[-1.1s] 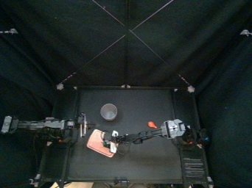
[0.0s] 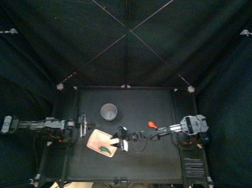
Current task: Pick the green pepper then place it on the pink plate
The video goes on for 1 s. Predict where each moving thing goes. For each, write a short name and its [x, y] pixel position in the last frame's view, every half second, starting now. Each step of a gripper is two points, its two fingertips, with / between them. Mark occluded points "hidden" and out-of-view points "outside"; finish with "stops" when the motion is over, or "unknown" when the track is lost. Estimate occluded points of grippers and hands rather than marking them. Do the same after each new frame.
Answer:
right gripper: [110, 139]/[110, 145] [124, 136]/[125, 142] [129, 132]/[130, 138]

